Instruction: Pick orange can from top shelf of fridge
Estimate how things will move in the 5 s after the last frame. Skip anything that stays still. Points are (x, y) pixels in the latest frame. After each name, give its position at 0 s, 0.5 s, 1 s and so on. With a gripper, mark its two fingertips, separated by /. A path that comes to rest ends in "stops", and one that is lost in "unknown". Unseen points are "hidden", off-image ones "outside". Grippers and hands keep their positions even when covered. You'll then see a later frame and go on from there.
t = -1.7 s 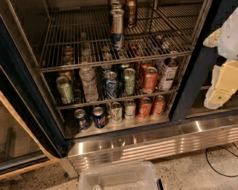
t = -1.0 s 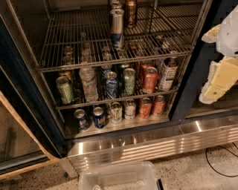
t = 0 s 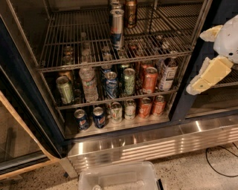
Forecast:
robot gripper: (187, 91)/(200, 36) (181, 90)/(197, 36) (170, 81)/(192, 28) (160, 72)/(187, 20) (154, 68)/(182, 17) (141, 61)/(173, 15) (129, 53)/(167, 11) (129, 51)/(167, 11) (125, 47)/(165, 10) (125, 40)/(167, 6) (124, 37)/(166, 4)

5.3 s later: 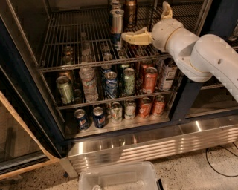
robot gripper: (122, 36)/(165, 3) (122, 29)/(166, 1) (123, 25)/(170, 0) (123, 24)/(168, 0) (128, 19)/(164, 0) (135, 14)/(162, 1) (138, 13)/(165, 1) (137, 17)/(161, 7) (133, 19)/(157, 9) (132, 17)/(154, 6) (130, 16)/(151, 5)

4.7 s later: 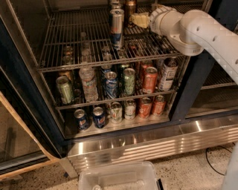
robot gripper: (131, 16)/(153, 6) (130, 16)/(151, 5) (129, 15)/(149, 5) (126, 14)/(146, 4) (125, 14)/(143, 4) (124, 15)/(142, 4) (126, 14)/(145, 4) (126, 14)/(148, 1) (124, 14)/(144, 3) (124, 12)/(138, 5) (124, 12)/(138, 6)

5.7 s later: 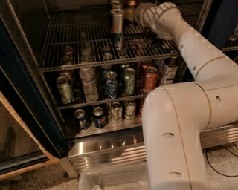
orange can: (132, 12) (132, 13) (134, 12) (137, 12) (137, 13) (139, 15) (140, 16) (141, 16) (141, 17) (142, 19) (142, 20)
robot gripper: (124, 12)/(138, 6) (124, 12)/(138, 7) (126, 12)/(141, 7) (128, 12)/(144, 7) (128, 12)/(144, 8) (129, 13)/(147, 9) (130, 14)/(148, 10) (131, 13)/(151, 9) (131, 14)/(152, 10) (130, 16)/(153, 12) (130, 17)/(154, 13)

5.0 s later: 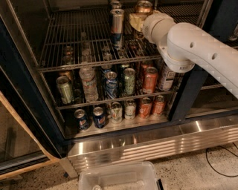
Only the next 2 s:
orange can: (142, 20) (142, 23) (145, 25) stops
robot gripper: (130, 17)/(154, 13) (130, 20)/(155, 16) (132, 21)/(158, 18) (134, 21)/(161, 18) (133, 22)/(160, 19)

